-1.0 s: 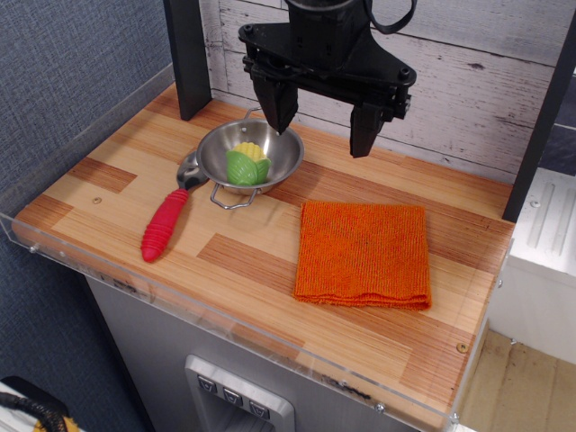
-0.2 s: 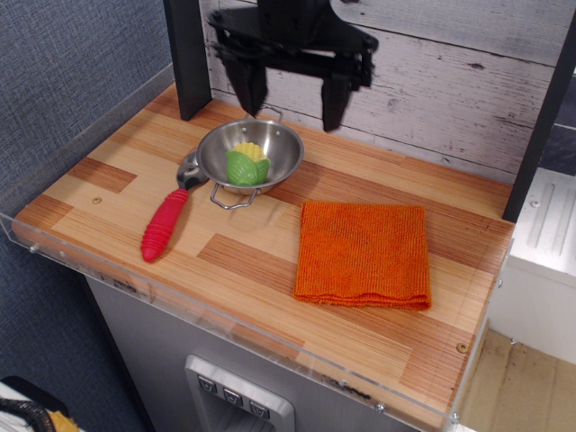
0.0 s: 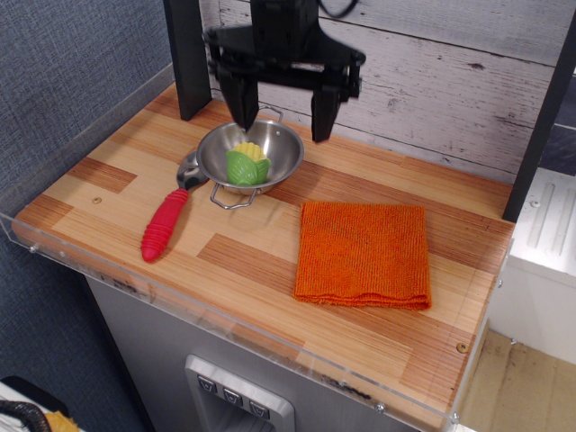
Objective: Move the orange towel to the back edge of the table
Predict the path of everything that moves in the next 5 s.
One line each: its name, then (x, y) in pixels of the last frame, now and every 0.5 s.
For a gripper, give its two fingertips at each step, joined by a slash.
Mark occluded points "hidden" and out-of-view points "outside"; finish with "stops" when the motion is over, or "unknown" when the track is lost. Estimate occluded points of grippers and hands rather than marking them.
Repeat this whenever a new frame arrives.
orange towel: (363, 254) (363, 254) (363, 254) (364, 252) (364, 240) (367, 212) (386, 187) (397, 181) (392, 193) stops
black robot gripper: (246, 131)/(320, 142) (292, 196)/(362, 216) (321, 245)/(386, 271) (321, 252)/(382, 279) (321, 243)/(380, 269) (325, 214)/(383, 237) (348, 189)/(405, 209) (357, 182)/(414, 202) (348, 189)/(408, 211) (351, 153)/(415, 173) (346, 111)/(417, 128)

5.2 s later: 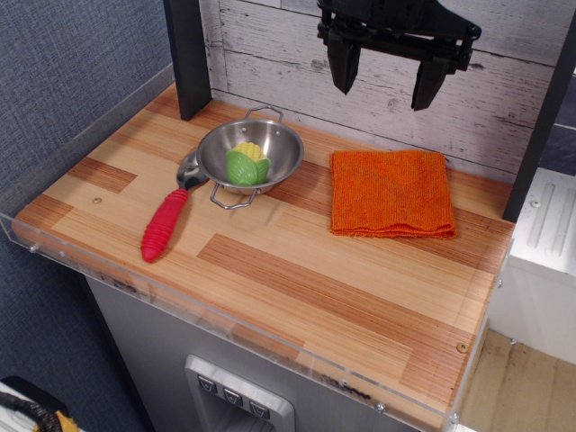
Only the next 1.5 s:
black robot gripper: (345, 94)/(418, 110) (287, 105)/(369, 125) (281, 110)/(361, 131) (283, 111)/(363, 132)

